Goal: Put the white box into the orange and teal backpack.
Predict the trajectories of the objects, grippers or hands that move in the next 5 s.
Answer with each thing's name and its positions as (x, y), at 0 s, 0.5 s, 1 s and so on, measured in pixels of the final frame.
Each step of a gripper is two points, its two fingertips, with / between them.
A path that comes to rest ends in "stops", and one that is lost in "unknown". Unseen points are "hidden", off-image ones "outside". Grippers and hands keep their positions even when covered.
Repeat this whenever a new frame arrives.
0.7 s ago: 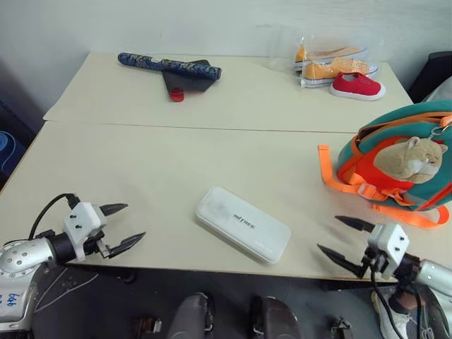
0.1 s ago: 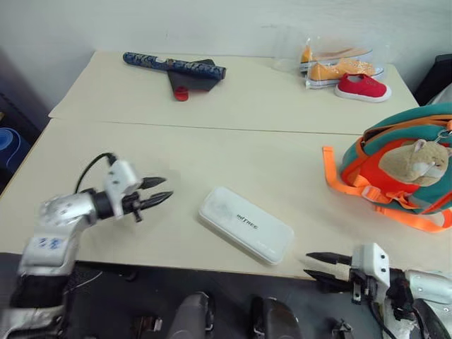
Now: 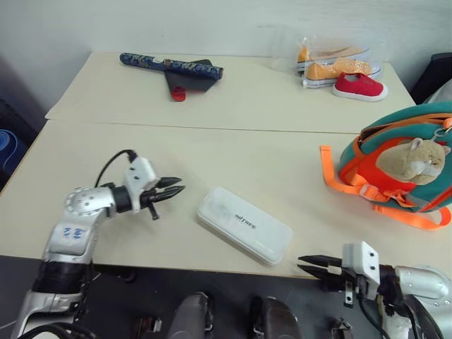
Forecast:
white box: (244, 225) (247, 223) (250, 220) (253, 218) (254, 218) (252, 218) (248, 217) (245, 209) (246, 195) (235, 190) (192, 170)
orange and teal backpack: (404, 158) (404, 158) (404, 158) (404, 158) (404, 158) (404, 158) (404, 158) (404, 158) (402, 156) (396, 150) (359, 147)
plush hamster keychain: (410, 160) (410, 160) (410, 160) (410, 160) (410, 160) (409, 160) (407, 160) (407, 160) (405, 158) (381, 143) (308, 126)
left gripper: (182, 179)/(186, 186) (191, 192)/(193, 197) (199, 204)/(199, 208) (200, 216)/(202, 220) (183, 219)/(192, 227) (209, 210)/(210, 215) (234, 209)/(228, 216) (232, 212)/(227, 215) (229, 205)/(224, 209) (219, 202)/(215, 205) (183, 182)/(181, 187)
right gripper: (298, 258)/(297, 265) (298, 243)/(297, 248) (299, 228)/(298, 231) (300, 215)/(300, 217) (304, 215)/(304, 217) (299, 215)/(299, 217) (291, 214)/(291, 218) (328, 221)/(318, 232) (411, 216)/(384, 233) (410, 188)/(390, 199) (307, 178)/(298, 182)

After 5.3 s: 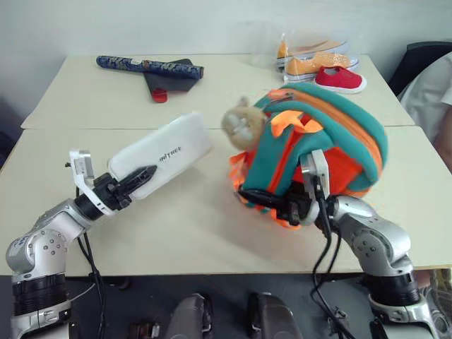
white box: (160, 155) (173, 125) hidden hidden hidden hidden hidden hidden hidden hidden hidden
orange and teal backpack: (312, 148) (309, 167) (309, 162) (307, 156) (305, 150) (309, 148) (306, 155) (301, 154) (304, 167) (308, 162) (306, 159)
plush hamster keychain: (244, 126) (272, 177) (268, 173) (264, 167) (260, 162) (256, 152) (247, 160) (201, 115) (220, 169) (212, 162) (215, 169)
left gripper: (157, 167)/(155, 173) (163, 148)/(162, 154) (197, 148)/(194, 161) (213, 140)/(211, 163) (229, 133)/(228, 164) (244, 126)/(253, 176) (236, 145)/(248, 164) (192, 101)/(197, 109) (215, 159)/(221, 168) (206, 151)/(214, 159) (183, 169)/(193, 199)
right gripper: (244, 187)/(237, 192) (297, 208)/(292, 211) (295, 200)/(290, 203) (290, 192)/(285, 194) (285, 184)/(280, 186) (279, 184)/(273, 186) (278, 187)/(273, 189) (298, 192)/(292, 195) (304, 201)/(299, 203) (304, 198)/(298, 201) (327, 196)/(307, 217)

